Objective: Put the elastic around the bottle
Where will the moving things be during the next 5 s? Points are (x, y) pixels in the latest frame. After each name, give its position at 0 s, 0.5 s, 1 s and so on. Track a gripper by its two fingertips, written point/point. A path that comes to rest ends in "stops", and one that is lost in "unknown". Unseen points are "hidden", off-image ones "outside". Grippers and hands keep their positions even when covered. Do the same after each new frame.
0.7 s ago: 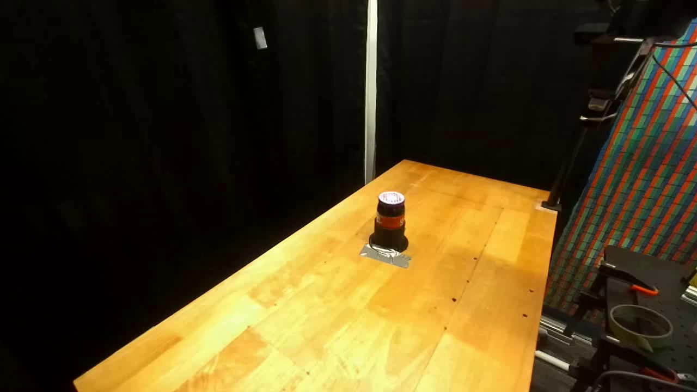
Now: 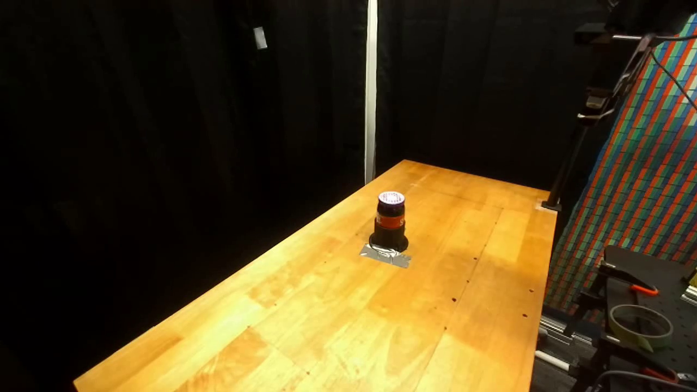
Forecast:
elastic band: (598, 114) (513, 131) (428, 147) (387, 172) (382, 184) (384, 190) (387, 195) (388, 197) (388, 197) (391, 202) (396, 208)
gripper: (593, 119)/(581, 125) (524, 113)/(503, 134) (435, 144)/(412, 160) (395, 173)/(371, 184) (393, 185)/(369, 194) (398, 196)/(374, 206) (401, 199)/(376, 209) (401, 199)/(377, 208) (401, 198)/(376, 206) (401, 202)/(376, 209) (413, 209)/(388, 218)

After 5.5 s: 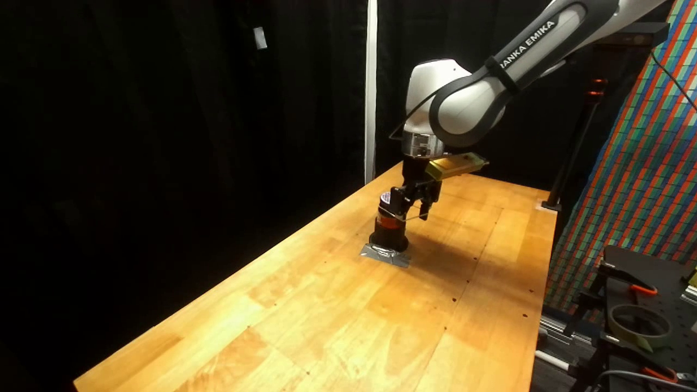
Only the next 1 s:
gripper: (423, 218)/(402, 227) (418, 217)/(411, 219) (418, 193)/(416, 193)

